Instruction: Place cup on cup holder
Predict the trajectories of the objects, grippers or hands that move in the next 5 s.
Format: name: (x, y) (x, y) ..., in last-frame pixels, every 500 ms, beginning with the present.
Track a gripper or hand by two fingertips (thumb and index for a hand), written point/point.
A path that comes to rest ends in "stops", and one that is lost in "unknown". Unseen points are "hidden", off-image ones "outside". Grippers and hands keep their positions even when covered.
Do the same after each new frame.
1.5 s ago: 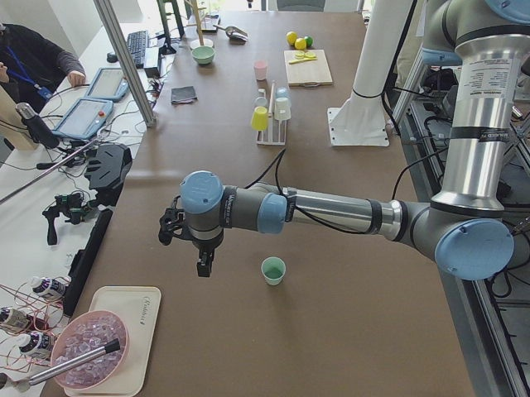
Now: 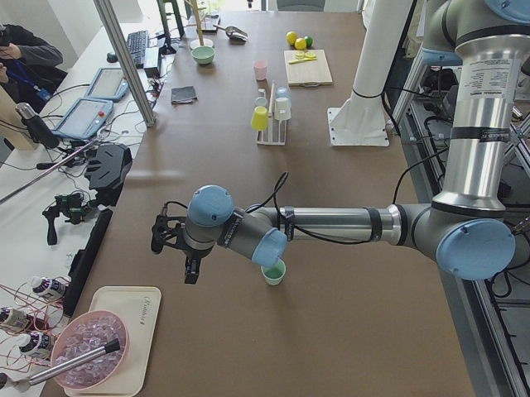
wooden mug tree: (200, 29) (200, 29) (200, 29) (200, 29) (200, 29) (200, 29) (201, 30) (205, 33) (208, 36) stops
hand on the right: (3, 48)/(0, 51) (4, 47)/(0, 50) (5, 46)/(0, 49) (4, 47)/(0, 51) (3, 51)/(0, 55) (1, 54)/(0, 59) (0, 57)/(0, 62) stops
robot's left gripper: (188, 276)/(192, 246) (191, 273)/(189, 241) (201, 263)/(189, 232) (205, 254)/(185, 226) (208, 255)/(183, 231) (209, 278)/(187, 252) (201, 298)/(187, 266) (200, 324)/(193, 289) (206, 328)/(201, 293) (207, 303)/(199, 271) (215, 284)/(204, 257)
robot's right gripper: (250, 10)/(251, 4) (250, 12)/(251, 6) (250, 13)/(252, 8) (248, 15)/(248, 11) (233, 23)/(234, 18) (221, 38)/(222, 32) (218, 55)/(219, 48) (219, 56)/(219, 48) (224, 56)/(223, 47) (240, 72)/(237, 63) (254, 79)/(247, 71)

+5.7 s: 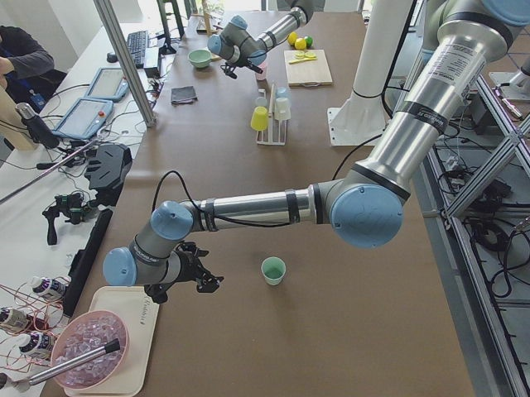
robot's left gripper: (222, 279)/(208, 255) (232, 282)/(218, 260) (242, 292)/(227, 270) (247, 296)/(232, 274) (255, 300)/(239, 279) (256, 296)/(240, 275) (259, 291)/(243, 271) (267, 289)/(251, 269) (270, 288)/(255, 268) (273, 285)/(258, 265) (277, 283)/(263, 264)

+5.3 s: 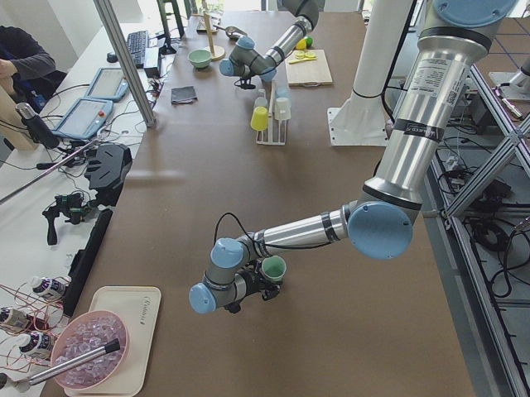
green cup: (273, 270) (273, 262) (273, 250) (265, 241) (250, 234) (236, 228) hidden hidden hidden hidden hidden
robot's left gripper: (280, 283)/(266, 264) (286, 279)/(273, 262) (285, 261)/(274, 248) (264, 241)/(253, 226) (251, 229)/(240, 214) (234, 234)/(223, 218) (216, 252)/(205, 233) (201, 270)/(190, 249) (196, 275)/(184, 254) (195, 285)/(181, 264) (186, 346)/(175, 322)
robot's right gripper: (272, 72)/(259, 72) (273, 71)/(260, 70) (273, 70)/(260, 69) (273, 69)/(260, 69) (273, 70)/(261, 69) (273, 71)/(261, 71) (273, 71)/(261, 70) (273, 70)/(261, 69) (273, 69)/(262, 68) (271, 67)/(261, 66) (262, 55)/(252, 53)

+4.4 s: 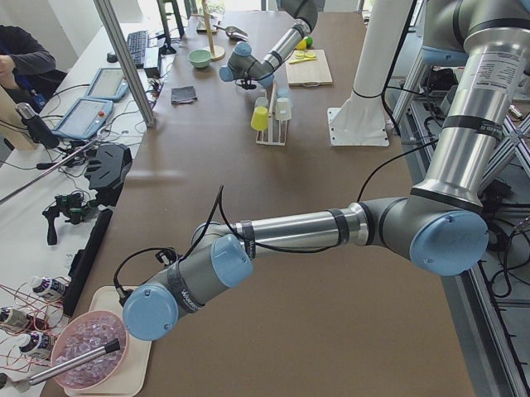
green cup: hidden hidden hidden (138, 302) (141, 215) (157, 134) (184, 115) (213, 100) (246, 96) (275, 92) (279, 90)
pink cup: hidden hidden hidden (229, 57) (211, 60) (211, 61) (228, 68) (241, 74) (248, 76) (255, 78) (257, 81)
robot's left gripper: (194, 278)/(180, 258) (189, 339)/(178, 316) (152, 361)/(145, 334) (127, 322)/(126, 292) (129, 228)/(140, 204) (146, 143)/(163, 129) (180, 108)/(198, 101) (204, 108)/(223, 103) (244, 91)/(262, 87) (271, 91)/(287, 88) (273, 84)/(288, 81)
robot's right gripper: (271, 67)/(262, 66) (264, 57)/(254, 56) (254, 53)/(244, 50) (238, 60)/(229, 56) (220, 64)/(212, 59) (219, 68)/(211, 63) (230, 79)/(219, 75) (257, 80)/(245, 78) (260, 80)/(247, 77) (259, 86)/(247, 81) (260, 87)/(248, 80)

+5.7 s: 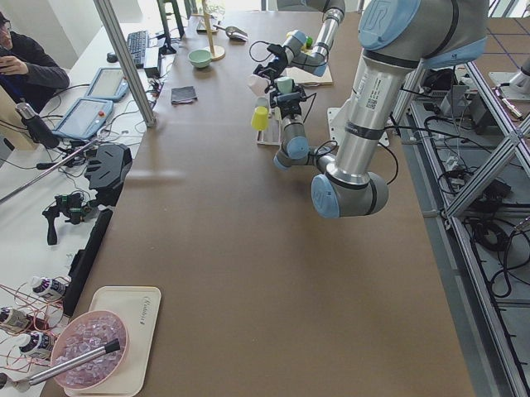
green cup: (284, 87) (287, 88) (287, 90) (286, 92) (285, 94) (283, 95) (282, 97) (282, 100) (283, 105) (284, 108) hidden
robot's left gripper: (276, 85)/(292, 82) (279, 86)/(294, 83) (279, 89)/(294, 85) (279, 90)/(293, 87) (274, 93)/(289, 90) (273, 95)/(287, 92) (273, 96)/(288, 93) (273, 98)/(288, 95) (274, 97)/(289, 93) stops
robot's right gripper: (263, 94)/(251, 87) (262, 91)/(251, 84) (264, 91)/(252, 85) (264, 93)/(253, 87) (268, 90)/(253, 83) (270, 82)/(254, 75) (268, 77)/(252, 71) (265, 75)/(249, 69) (261, 68)/(247, 64) (260, 67)/(252, 64) (258, 62)/(255, 57)

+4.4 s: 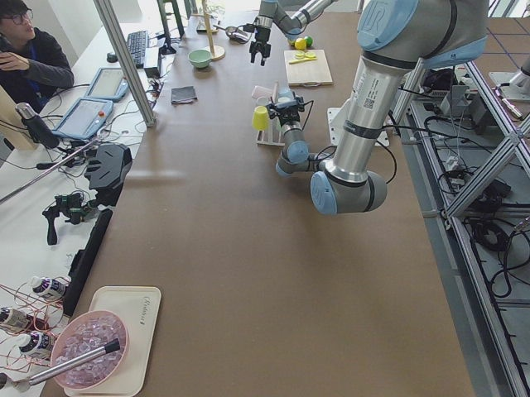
green cup: (284, 108) hidden hidden hidden hidden hidden (284, 120) stops
hand on the right: (7, 54)/(0, 55) (7, 55)/(0, 57) (5, 62)/(0, 67) (3, 66)/(0, 73) (3, 65)/(0, 70) (3, 65)/(0, 69) (3, 65)/(0, 69) (3, 63)/(0, 67) (4, 61)/(0, 64) (4, 58)/(0, 61) (5, 56)/(0, 59)
robot's left gripper: (272, 98)/(291, 94) (271, 95)/(291, 91) (267, 99)/(288, 94) (250, 109)/(270, 103) (237, 136)/(256, 126) (231, 164)/(247, 152) (204, 207)/(218, 189) (203, 274)/(209, 245) (230, 292)/(230, 260) (256, 313)/(256, 281) (256, 308)/(254, 277)
robot's right gripper: (261, 68)/(251, 65) (258, 63)/(255, 59) (258, 56)/(259, 50) (263, 51)/(268, 44) (269, 45)/(273, 38) (271, 42)/(273, 36) (272, 42)/(273, 35) (271, 36)/(272, 30) (272, 32)/(274, 25) (275, 25)/(279, 17) (277, 19)/(282, 13)

